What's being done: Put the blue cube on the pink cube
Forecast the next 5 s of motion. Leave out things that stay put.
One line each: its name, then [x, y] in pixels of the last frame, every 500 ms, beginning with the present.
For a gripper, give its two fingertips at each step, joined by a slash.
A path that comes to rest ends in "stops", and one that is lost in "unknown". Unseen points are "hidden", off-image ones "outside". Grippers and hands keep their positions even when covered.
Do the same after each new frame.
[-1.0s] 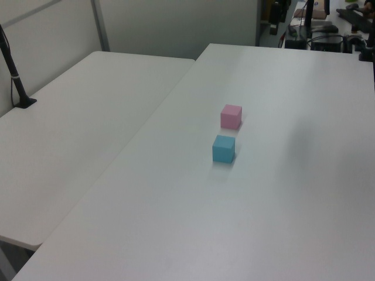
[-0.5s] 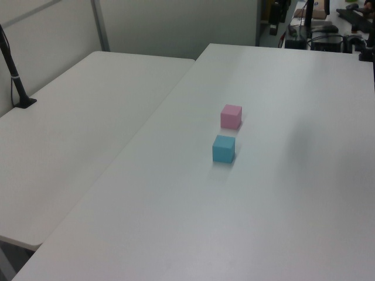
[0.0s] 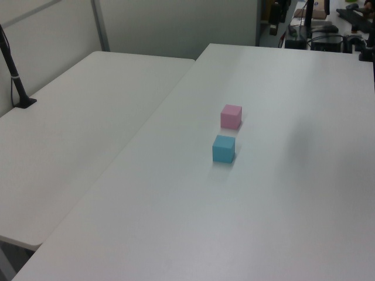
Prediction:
blue cube: [224, 149] [224, 149] [224, 149] [224, 149] [224, 149] [224, 149] [224, 149] [224, 149] [224, 149] [223, 150] [215, 130]
gripper: [282, 22]/[274, 35] [282, 23]/[274, 35] [281, 24]/[273, 35] [285, 29]/[282, 40] [286, 53]/[288, 62] [266, 87]/[260, 99] [251, 121]/[244, 135] [241, 131]/[232, 146] [234, 138]/[225, 155] [231, 142]/[224, 155] [221, 130]/[215, 141]

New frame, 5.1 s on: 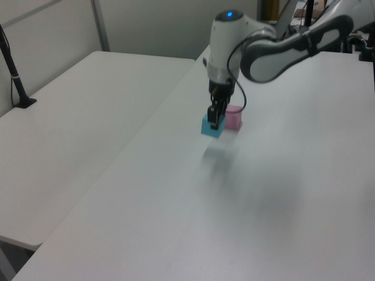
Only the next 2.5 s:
blue cube: [213, 124] [226, 97] [234, 95] [234, 103] stops
gripper: [221, 119]/[215, 129] [233, 91]/[229, 100] [241, 89]/[236, 98] [240, 98]/[235, 108] [241, 92]/[233, 106] [255, 56]/[245, 69]

